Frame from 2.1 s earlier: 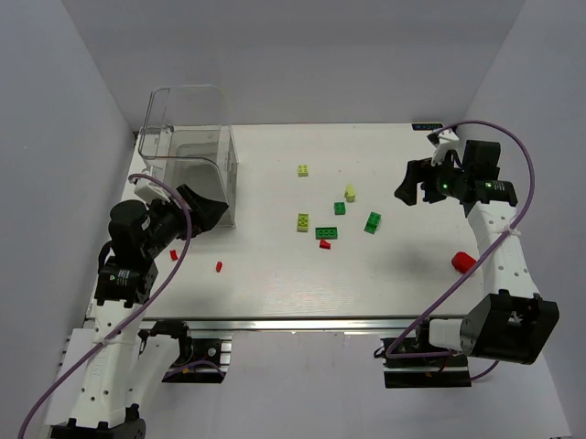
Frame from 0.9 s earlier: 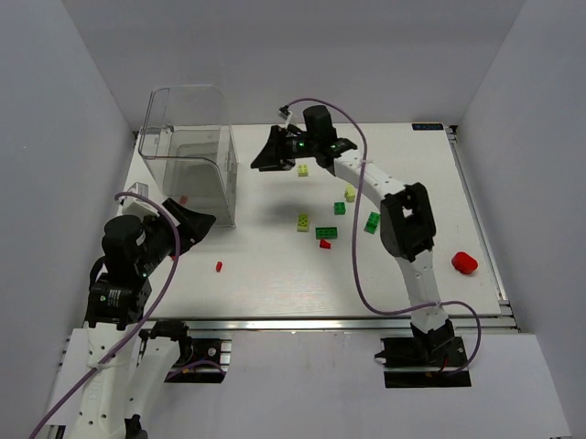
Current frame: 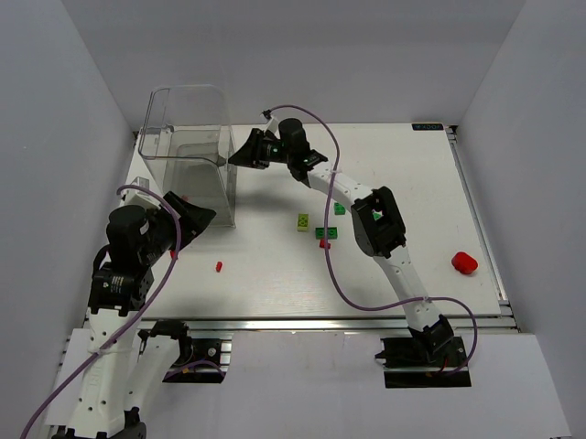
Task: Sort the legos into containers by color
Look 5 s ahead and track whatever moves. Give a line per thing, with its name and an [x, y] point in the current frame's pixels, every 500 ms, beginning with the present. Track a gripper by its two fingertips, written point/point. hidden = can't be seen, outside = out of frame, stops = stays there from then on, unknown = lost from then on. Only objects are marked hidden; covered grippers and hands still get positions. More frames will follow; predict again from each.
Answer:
robot's left gripper: [197, 224]/[213, 211] [196, 221]/[212, 208] [196, 223]/[213, 209] [198, 220]/[214, 207] [199, 217]/[215, 203] [201, 217]/[217, 204] [203, 217]/[219, 203] [205, 216]/[219, 202] [205, 216]/[220, 201] stops

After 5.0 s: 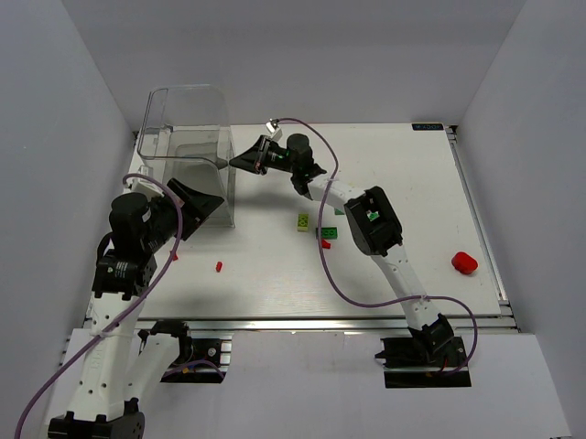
clear plastic container with hinged lid: [189, 157] [192, 156] [195, 151] [197, 148] [199, 145] [200, 144] [200, 144] [200, 142] [202, 140] stops
robot's left gripper: [208, 213]/[222, 198] [209, 210]/[223, 196] [210, 207]/[224, 194] [212, 198]/[225, 187] [210, 164]/[223, 154] [209, 149]/[222, 139] [213, 140]/[225, 130] [220, 135]/[231, 125] [228, 131]/[239, 120] [229, 125]/[240, 114] [227, 123]/[238, 111]
robot's right gripper: [232, 161]/[232, 161] [240, 150]/[240, 151] [246, 142]/[246, 142] [250, 132]/[250, 132] [251, 128]/[251, 128] [253, 122]/[253, 122] [253, 121]/[253, 122] [254, 118]/[254, 118] [255, 113]/[255, 113] [255, 103]/[258, 108] [264, 94]/[266, 103]

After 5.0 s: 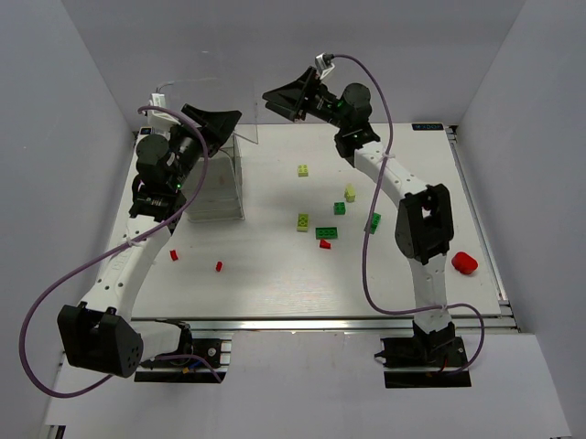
robot's left gripper: [227, 123]/[238, 111] [221, 115]/[232, 104] [217, 116]/[224, 104] [213, 109]/[215, 104] [208, 105]/[209, 103] [199, 107]/[199, 105] [195, 107]/[195, 105] [193, 109]/[193, 107] stops
robot's right gripper: [264, 94]/[267, 103] [290, 110]/[293, 116] [299, 131]/[304, 131] [302, 141]/[308, 140] [304, 146]/[310, 145] [304, 145]/[317, 135] [312, 175]/[324, 159] [309, 177]/[316, 156] [301, 179]/[307, 158] [299, 178]/[306, 157] [300, 176]/[303, 164]

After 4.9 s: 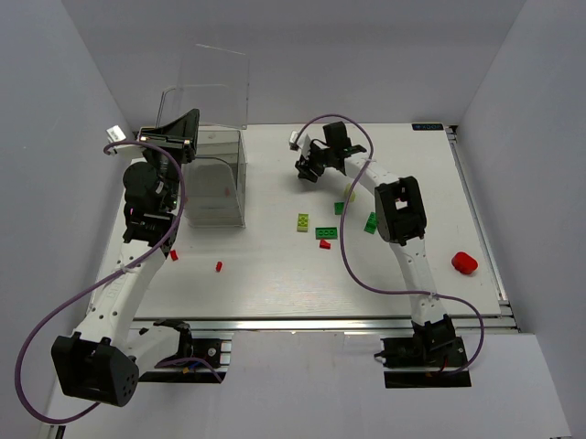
small square lime brick: [303, 170] [305, 176] [287, 158] [229, 144] [225, 149] [222, 178] [222, 180] stops
robot's right gripper: [299, 176]/[303, 162] [302, 180]/[304, 172] [283, 159]/[285, 151] [228, 147]/[231, 139] [223, 153]/[227, 147] [220, 155]/[226, 146] [260, 162]/[262, 157] [286, 202]/[286, 178] [307, 228]/[306, 205] [305, 228]/[306, 206] [301, 229]/[302, 217]

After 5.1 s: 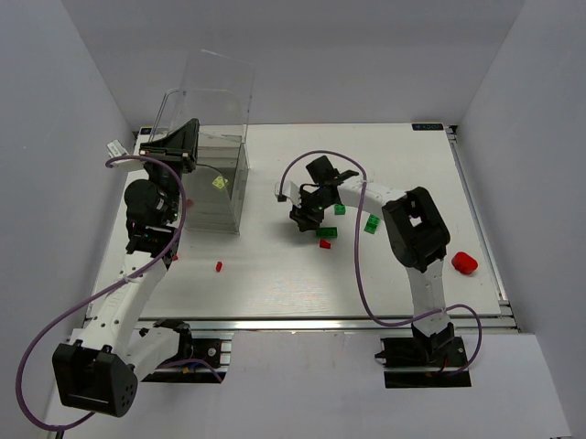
long lime brick: hidden [266, 176] [228, 165] [225, 167] [217, 177] stops
sloped lime brick: hidden [350, 193] hidden hidden hidden [350, 193] [350, 193] [349, 192] [349, 191] hidden [281, 159]
robot's right gripper: [301, 229]/[302, 216] [265, 185]/[267, 172] [225, 170]/[231, 160] [219, 172]/[226, 163] [218, 170]/[227, 159] [287, 132]/[298, 126] [343, 182]/[357, 176] [351, 196]/[364, 192] [339, 194]/[355, 190] [342, 192]/[348, 190] [286, 170]/[287, 165]

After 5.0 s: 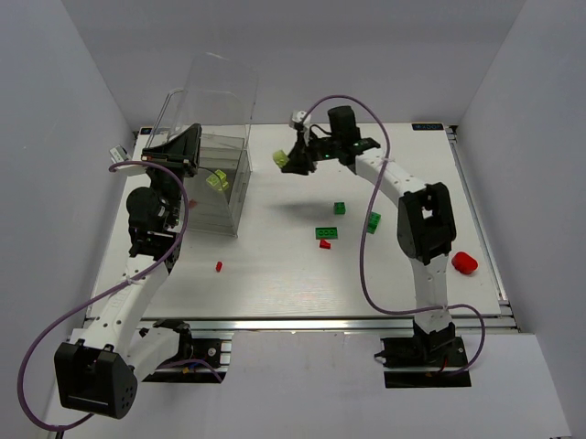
clear plastic container with hinged lid: [203, 145] [203, 145] [203, 145] [204, 145] [204, 145] [205, 145] [204, 148] [202, 154] [201, 158] stops
sloped lime brick: [281, 159] [240, 149] [223, 163] stops
robot's left gripper: [197, 126]/[196, 124] [197, 126]/[197, 125] [197, 126]/[197, 125] [198, 126]/[197, 125] [198, 126]/[198, 125] [200, 126]/[200, 125] [203, 124]/[203, 123] [209, 149]/[208, 140] [209, 154]/[209, 139] [210, 158]/[213, 143] [211, 161]/[212, 154]
robot's right gripper: [280, 170]/[281, 164] [227, 159]/[230, 154] [216, 157]/[223, 149] [226, 158]/[231, 152] [255, 145]/[260, 140] [250, 177]/[255, 180] [244, 187]/[248, 190] [261, 176]/[266, 179] [271, 172]/[278, 173] stops

